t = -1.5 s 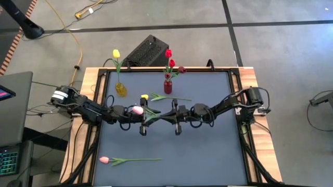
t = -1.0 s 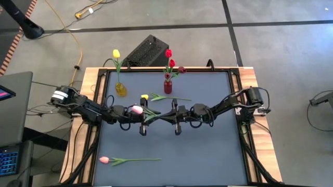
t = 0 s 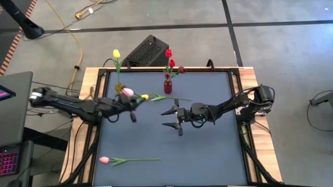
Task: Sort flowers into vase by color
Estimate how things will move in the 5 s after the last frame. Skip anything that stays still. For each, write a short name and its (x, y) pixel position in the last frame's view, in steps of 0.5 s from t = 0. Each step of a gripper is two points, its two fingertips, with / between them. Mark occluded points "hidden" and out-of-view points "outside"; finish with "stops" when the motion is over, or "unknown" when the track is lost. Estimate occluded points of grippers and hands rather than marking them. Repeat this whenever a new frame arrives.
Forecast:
pink tulip: (136, 98) (124, 87) (111, 76) (108, 72) (113, 73) (117, 73) (121, 77) (122, 82) stops
robot's left gripper: (146, 99)/(146, 99) (120, 81)/(120, 81) (112, 74)/(112, 74) (111, 73)/(111, 73) (114, 74)/(114, 74) (117, 74)/(117, 74) (118, 76)/(121, 77) (119, 85)/(122, 88) (123, 97)/(125, 100) (126, 114)/(127, 117) (132, 135)/(133, 138)

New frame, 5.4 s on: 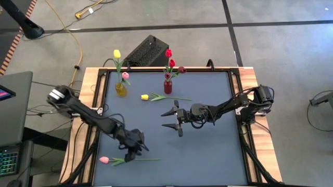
pink tulip: (125, 161) (125, 161) (125, 161) (125, 161) (127, 158) (135, 149) (143, 140) (148, 136) (149, 135) (151, 135) (156, 136)
robot's left gripper: (141, 151)/(141, 155) (138, 155)/(137, 159) (132, 157)/(131, 161) (129, 158)/(129, 162) (130, 157)/(130, 158) (141, 146)/(141, 146) (147, 135)/(147, 135) (155, 133)/(155, 133) (155, 132)/(155, 132) (156, 131)/(156, 132) (158, 124)/(159, 129)
robot's right gripper: (162, 125)/(161, 116) (162, 126)/(161, 116) (162, 125)/(161, 116) (162, 124)/(161, 115) (162, 124)/(161, 115) (165, 135)/(162, 125) (168, 132)/(166, 123) (169, 124)/(167, 117) (166, 124)/(164, 117) (167, 123)/(166, 123) (171, 126)/(171, 126)

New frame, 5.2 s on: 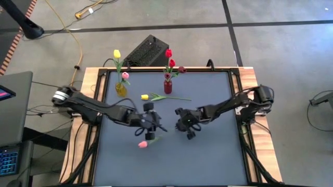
pink tulip: (159, 137) (168, 144) (174, 141) (168, 130) (163, 117) (161, 110) (161, 108) (159, 104) (145, 94) (132, 88) (121, 78)
robot's left gripper: (161, 119)/(161, 124) (164, 114)/(164, 120) (164, 118)/(164, 124) (169, 121)/(168, 128) (170, 110)/(170, 117) (170, 108)/(170, 114) (170, 107)/(170, 108) (167, 104)/(167, 104) (148, 96)/(148, 96) (137, 91)/(137, 91) (125, 82)/(125, 82)
robot's right gripper: (175, 128)/(175, 128) (179, 136)/(179, 136) (177, 134)/(177, 134) (175, 126)/(175, 126) (172, 116)/(172, 116) (171, 109)/(171, 109) (172, 111)/(172, 110) (173, 113)/(172, 105) (173, 116)/(172, 105) (173, 120)/(172, 109) (172, 122)/(170, 112)

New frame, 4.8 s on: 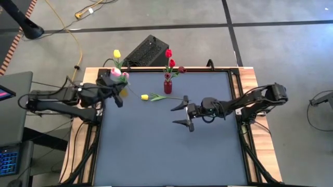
pink tulip: (125, 82) (116, 72) (117, 68) (118, 64) (119, 66) (119, 69) stops
yellow tulip: (162, 98) (162, 98) (162, 98) (162, 98) (162, 98) (162, 98) (162, 98) (162, 98) (162, 98) (161, 98) (155, 111)
robot's left gripper: (128, 82)/(128, 82) (119, 79)/(119, 79) (115, 70)/(115, 70) (118, 68)/(118, 68) (119, 69)/(119, 69) (117, 71)/(118, 71) (113, 75)/(118, 79) (113, 93)/(118, 96) (125, 104)/(128, 108) (130, 109)/(133, 113) (131, 109)/(133, 114)
robot's right gripper: (173, 121)/(171, 110) (170, 124)/(168, 113) (169, 125)/(168, 114) (170, 125)/(168, 115) (170, 125)/(168, 114) (170, 125)/(168, 114) (173, 126)/(172, 116) (178, 107)/(179, 97) (182, 103)/(184, 95) (183, 105)/(183, 103) (179, 110)/(179, 110)

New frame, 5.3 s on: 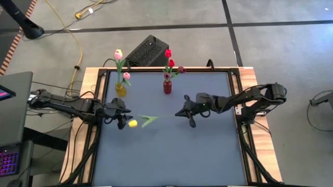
yellow tulip: (151, 119) (169, 157) (152, 124) (161, 116) (161, 116) (161, 116) (161, 115) (165, 118) (168, 122) stops
robot's left gripper: (131, 112)/(133, 117) (132, 110)/(134, 116) (138, 110)/(140, 116) (140, 108)/(142, 114) (142, 108)/(143, 114) (142, 109)/(143, 115) (142, 110)/(143, 116) (141, 111)/(142, 117) (141, 111)/(142, 117) (142, 113)/(143, 119) (142, 115)/(142, 121)
robot's right gripper: (175, 115)/(175, 115) (184, 133)/(184, 133) (178, 122)/(178, 122) (184, 111)/(184, 111) (174, 115)/(175, 109) (166, 119)/(167, 112) (169, 119)/(169, 115) (171, 119)/(171, 119) (174, 127)/(174, 123) (176, 128)/(177, 121) (180, 128)/(181, 122)

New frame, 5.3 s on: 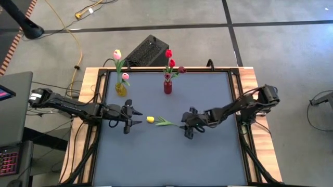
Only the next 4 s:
yellow tulip: (168, 124) (167, 126) (166, 129) (165, 131) (162, 140) (161, 156) (159, 164) (149, 141) (140, 119)
robot's left gripper: (143, 115)/(142, 122) (144, 114)/(144, 121) (144, 114)/(143, 121) (144, 112)/(143, 118) (143, 110)/(142, 116) (142, 110)/(142, 116) (142, 109)/(142, 116) (142, 107)/(141, 114) (141, 102)/(141, 110)
robot's right gripper: (180, 127)/(181, 122) (177, 128)/(179, 123) (179, 130)/(179, 130) (176, 134)/(176, 134) (170, 137)/(170, 137) (170, 149)/(170, 148) (165, 155)/(165, 155) (155, 124)/(155, 124) (145, 110)/(145, 110)

